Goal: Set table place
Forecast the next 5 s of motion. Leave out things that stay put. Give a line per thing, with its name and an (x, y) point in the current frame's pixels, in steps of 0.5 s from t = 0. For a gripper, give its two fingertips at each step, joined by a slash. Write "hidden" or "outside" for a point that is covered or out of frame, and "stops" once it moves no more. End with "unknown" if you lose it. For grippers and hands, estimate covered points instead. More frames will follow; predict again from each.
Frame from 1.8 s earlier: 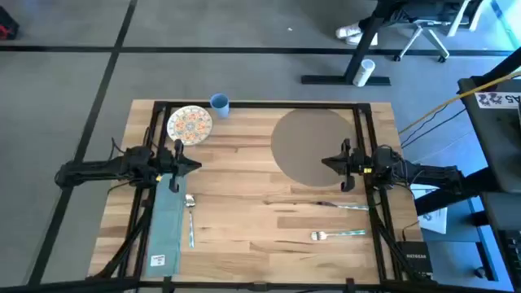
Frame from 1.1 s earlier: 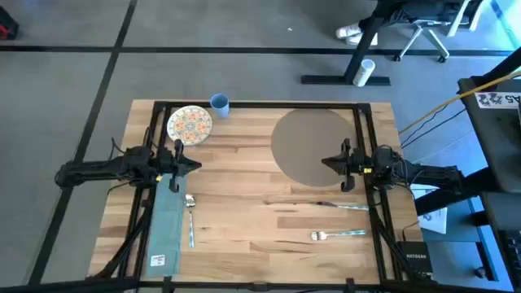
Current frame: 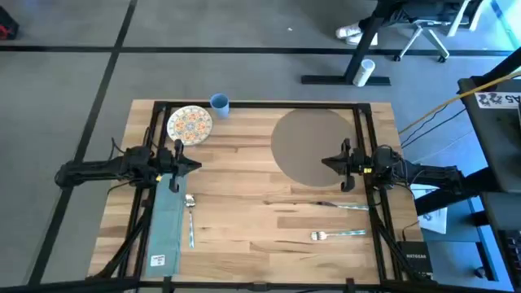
left gripper: (201, 166)/(201, 164) (201, 166)/(201, 164) (201, 165)/(201, 163) (201, 162)/(201, 160) (201, 159)/(201, 157) (201, 163)/(201, 161) (196, 190)/(199, 188) (189, 214)/(197, 211) (187, 218)/(196, 216) (189, 218)/(195, 216) (194, 216)/(197, 215)

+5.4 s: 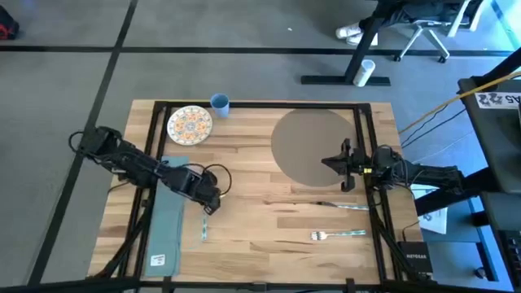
spoon with teal handle: (205, 215) (215, 202) (225, 189) (224, 189) (224, 189) (224, 189) (223, 189) (221, 189) (223, 189) (240, 176) (267, 154)
left gripper: (204, 212)/(207, 211) (213, 199)/(217, 198) (223, 186)/(226, 185) (225, 182)/(231, 178) (264, 181)/(264, 178) (236, 190)/(241, 187) (220, 188)/(230, 187) (217, 190)/(226, 190) (221, 190)/(225, 191) (238, 177)/(241, 178) (266, 155)/(269, 155)
right gripper: (322, 160)/(322, 162) (322, 160)/(322, 162) (322, 160)/(322, 162) (322, 160)/(322, 162) (322, 156)/(322, 159) (322, 152)/(322, 155) stops

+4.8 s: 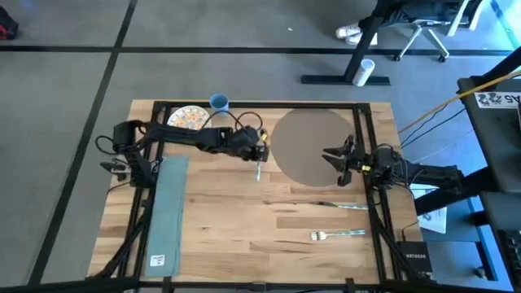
spoon with teal handle: (260, 157) (278, 150) (287, 147) (287, 147) (287, 148) (286, 148) (283, 151) (277, 158) (270, 163) (260, 164) (254, 164)
round grey placemat: (313, 147) (313, 147) (313, 147) (313, 147) (313, 147) (313, 147) (311, 149) (306, 153) (300, 157) (292, 159) (287, 160)
left gripper: (258, 158)/(261, 158) (276, 151)/(279, 151) (286, 148)/(289, 148) (285, 149)/(288, 148) (283, 152)/(287, 151) (282, 155)/(286, 154) (279, 160)/(283, 158) (273, 166)/(277, 165) (266, 172)/(270, 170) (257, 173)/(261, 172) (254, 175)/(259, 172)

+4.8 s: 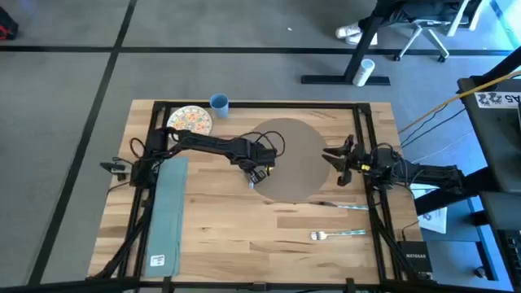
spoon with teal handle: (254, 164) (254, 164) (254, 164) (254, 164) (254, 164) (254, 164) (254, 164) (254, 164) (256, 164) (259, 164) (273, 159)
left gripper: (252, 174)/(256, 173) (257, 177)/(264, 172) (248, 171)/(252, 167) (239, 166)/(240, 163) (237, 160)/(237, 157) (235, 153)/(235, 150) (234, 147)/(234, 145) stops
right gripper: (323, 149)/(322, 155) (322, 150)/(322, 155) (315, 150)/(313, 156) (308, 151)/(305, 157) (290, 153)/(291, 159) (270, 155)/(275, 160) (253, 158)/(261, 162) (250, 160)/(259, 162) (253, 161)/(258, 161) (256, 161)/(259, 160) (269, 156)/(272, 154)

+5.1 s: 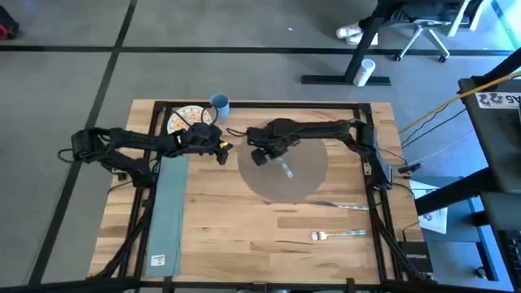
spoon with teal handle: (276, 157) (296, 153) (306, 162) (312, 160) (317, 158) stops
right gripper: (272, 155)/(275, 152) (292, 151)/(296, 148) (303, 159)/(306, 158) (310, 157)/(314, 157) (314, 155)/(317, 155) (313, 155)/(317, 155) (314, 156)/(318, 156) stops

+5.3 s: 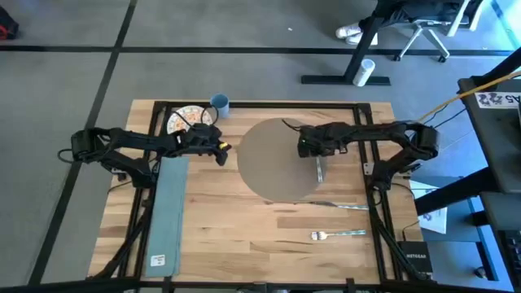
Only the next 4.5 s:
right gripper: (313, 153)/(322, 153) (314, 162)/(323, 161) (314, 168)/(323, 167) (314, 172)/(323, 170) (314, 171)/(322, 169) (313, 169)/(321, 168) (313, 169)/(321, 168) (316, 174)/(325, 172) (323, 191)/(332, 192) (330, 205)/(339, 207)

